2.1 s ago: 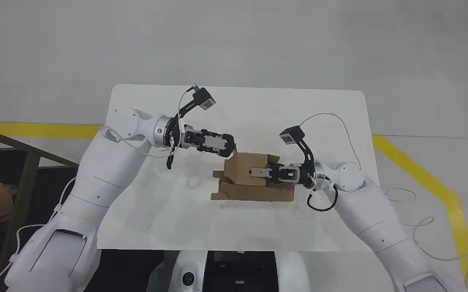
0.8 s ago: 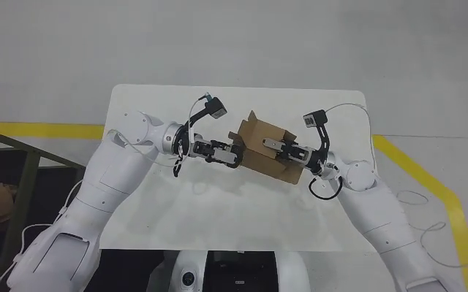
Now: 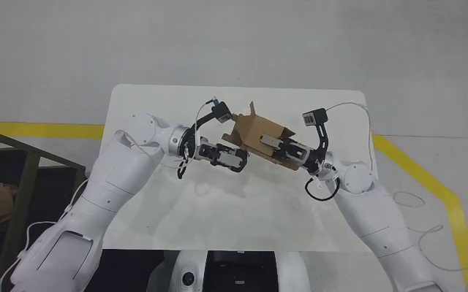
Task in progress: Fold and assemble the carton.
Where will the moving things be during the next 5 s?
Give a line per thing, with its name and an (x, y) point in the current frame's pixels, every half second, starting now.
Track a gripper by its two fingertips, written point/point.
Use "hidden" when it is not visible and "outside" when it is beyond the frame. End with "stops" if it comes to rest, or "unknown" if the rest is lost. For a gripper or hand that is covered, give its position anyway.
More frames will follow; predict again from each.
brown cardboard carton: (263, 139) (263, 137) (264, 139) (263, 139) (271, 142) (267, 156) (263, 171) (261, 172) (262, 173) (265, 167) (272, 158)
robot's left gripper: (246, 163)/(240, 164) (244, 160)/(239, 160) (244, 159)/(237, 158) (244, 159)/(238, 159) (239, 155)/(233, 153) (224, 149)/(218, 144) (227, 153)/(224, 150) (239, 157)/(231, 154) (245, 158)/(236, 155) (242, 155)/(234, 151) (238, 154)/(230, 152)
robot's right gripper: (260, 137)/(260, 137) (255, 143)/(255, 143) (252, 146)/(252, 146) (250, 146)/(250, 146) (264, 138)/(264, 138) (270, 156)/(270, 156) (260, 175)/(260, 175) (255, 176)/(255, 175) (252, 177)/(252, 177) (256, 171)/(256, 171) (265, 158)/(265, 158)

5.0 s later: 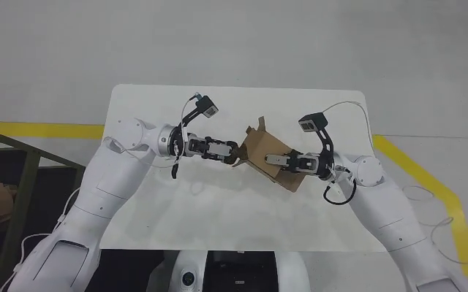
brown cardboard carton: (272, 158) (268, 165) (268, 164) (271, 166) (274, 168) (277, 168) (281, 163) (284, 160) stops
robot's left gripper: (238, 154)/(230, 152) (242, 150)/(233, 159) (246, 144)/(238, 160) (247, 139)/(238, 155) (250, 135)/(241, 161) (248, 134)/(241, 169) (247, 133)/(241, 168) (240, 138)/(236, 179) (249, 140)/(248, 190) (262, 142)/(258, 194) (264, 145)/(259, 200)
robot's right gripper: (265, 158)/(265, 158) (262, 165)/(262, 165) (263, 162)/(263, 163) (261, 162)/(261, 162) (268, 166)/(268, 167) (274, 164)/(274, 164) (275, 161)/(275, 161) stops

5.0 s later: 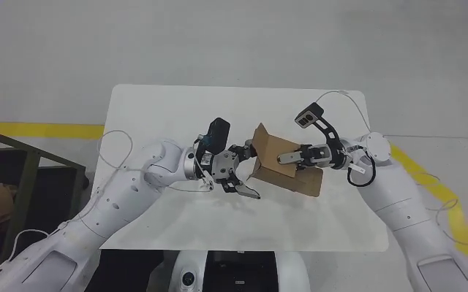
robot's left gripper: (264, 145)/(259, 200) (265, 147)/(257, 201) (263, 146)/(257, 193) (263, 153)/(260, 178) (256, 148)/(254, 171) (254, 145)/(254, 164) (257, 145)/(257, 162) (255, 142)/(258, 163) (254, 142)/(257, 166) (258, 154)/(258, 154) (263, 159)/(263, 159)

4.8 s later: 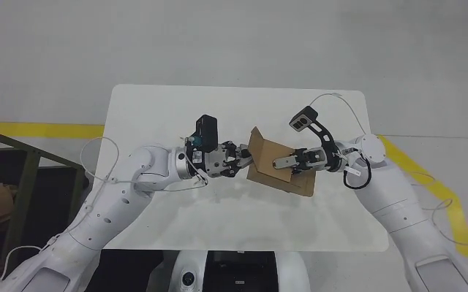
brown cardboard carton: (280, 165) (277, 169) (274, 173) (271, 177) (273, 176) (276, 174) (278, 172) stops
robot's left gripper: (260, 156)/(260, 156) (267, 163)/(267, 164) (253, 146)/(253, 147) (242, 125)/(242, 125) (258, 134)/(258, 135) (255, 142)/(255, 144) (260, 156)/(261, 156) (258, 151)/(258, 152) (252, 154)/(252, 163) (250, 160)/(249, 166) (257, 162)/(256, 170)
robot's right gripper: (273, 165)/(273, 165) (273, 164)/(273, 164) (273, 165)/(273, 166) (265, 178)/(265, 178) (265, 179)/(265, 179) (269, 175)/(269, 175) (272, 170)/(271, 170) stops

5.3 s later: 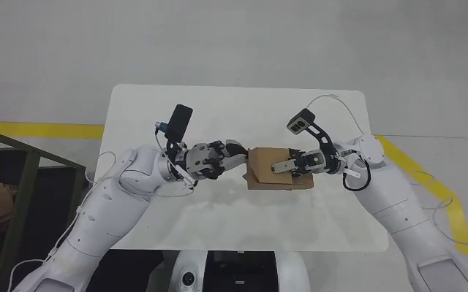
robot's left gripper: (249, 151)/(248, 159) (238, 118)/(238, 164) (230, 138)/(234, 160) (234, 167)/(243, 165) (236, 162)/(252, 160) (234, 163)/(245, 157) (227, 169)/(238, 162) (226, 166)/(237, 157) (232, 174)/(243, 161) (232, 165)/(240, 152) (232, 167)/(240, 150)

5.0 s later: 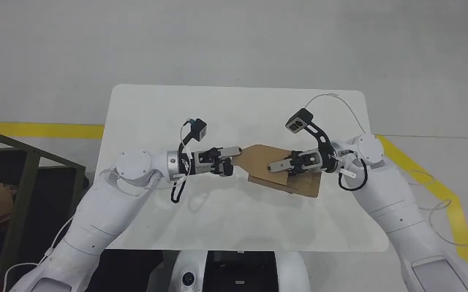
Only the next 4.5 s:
robot's left gripper: (232, 167)/(240, 150) (237, 174)/(245, 157) (236, 168)/(243, 152) (238, 174)/(247, 161) (240, 178)/(250, 166) (244, 179)/(254, 167) (246, 180)/(257, 169) (229, 165)/(240, 153) (222, 137)/(232, 161) (218, 126)/(224, 174)

